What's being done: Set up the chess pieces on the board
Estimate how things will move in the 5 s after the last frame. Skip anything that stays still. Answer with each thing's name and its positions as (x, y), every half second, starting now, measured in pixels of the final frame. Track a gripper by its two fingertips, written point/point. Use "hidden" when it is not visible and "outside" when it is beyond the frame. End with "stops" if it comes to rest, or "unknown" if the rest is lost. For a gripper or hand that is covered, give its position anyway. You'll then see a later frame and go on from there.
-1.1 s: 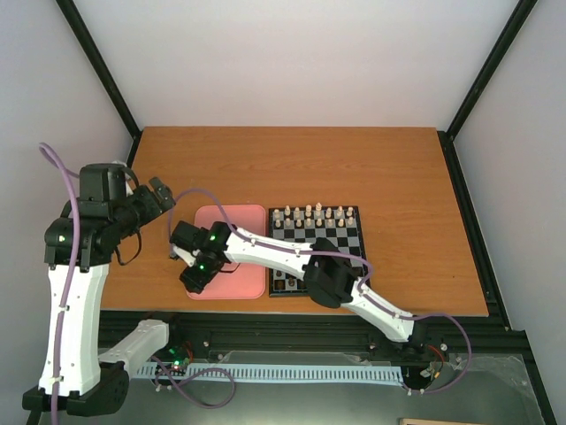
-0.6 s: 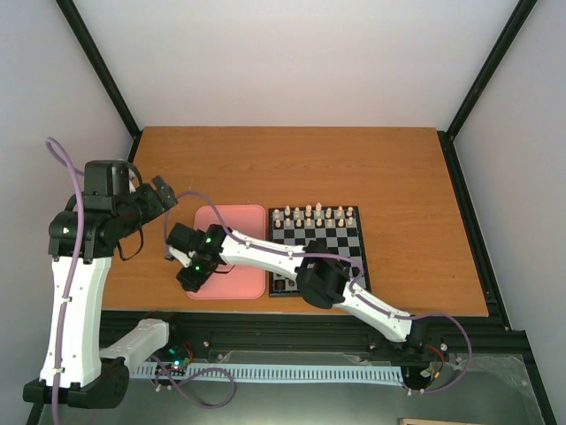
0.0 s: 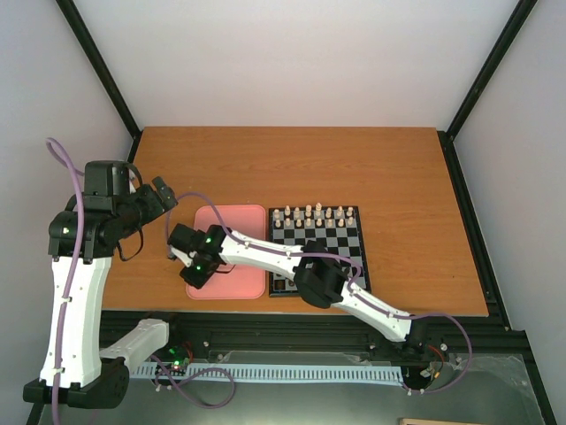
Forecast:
robot's left gripper: (138, 213)/(171, 191) (139, 214)/(172, 192) (145, 221)/(177, 199) (148, 221)/(180, 200) (149, 221)/(181, 200) (148, 221)/(181, 200) (149, 221)/(181, 200) (149, 221)/(182, 201) (146, 223)/(180, 203) (148, 219)/(183, 202) (153, 198)/(188, 185)
robot's right gripper: (192, 284)/(195, 281) (216, 260)/(218, 258) (329, 255)/(332, 254) (363, 279)/(366, 279) (361, 279)/(364, 279) (359, 279)/(361, 279) (358, 280)/(361, 281) (358, 280)/(368, 280) (337, 240)/(373, 243) (334, 172)/(368, 175) (340, 159)/(373, 160)

